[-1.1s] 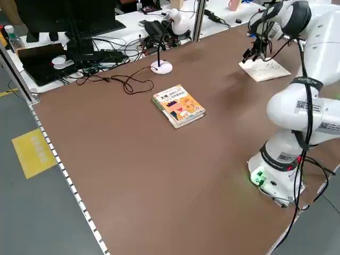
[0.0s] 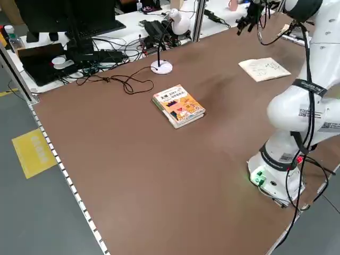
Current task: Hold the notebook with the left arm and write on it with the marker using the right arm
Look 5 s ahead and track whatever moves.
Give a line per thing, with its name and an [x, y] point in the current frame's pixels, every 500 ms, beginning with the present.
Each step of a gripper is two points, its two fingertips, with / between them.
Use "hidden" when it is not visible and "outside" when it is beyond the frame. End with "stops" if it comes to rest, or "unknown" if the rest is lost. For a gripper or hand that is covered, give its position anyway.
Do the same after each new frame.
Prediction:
black robot gripper: [239, 35]/[249, 31] [228, 28]/[240, 25] [218, 21]/[232, 19] [202, 19]/[217, 18] [195, 18]/[211, 17] [198, 16]/[214, 15] [205, 13]/[221, 12] [206, 11]/[222, 10] [203, 10]/[219, 8] [203, 9]/[219, 7] [207, 8]/[223, 6]

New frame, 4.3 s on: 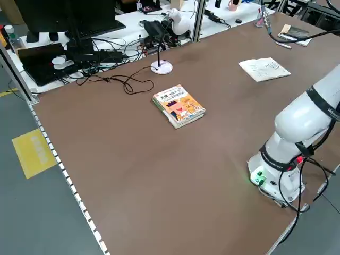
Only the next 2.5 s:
black robot gripper: [201, 9]/[217, 7] [205, 9]/[222, 6] [209, 8]/[226, 5] stops

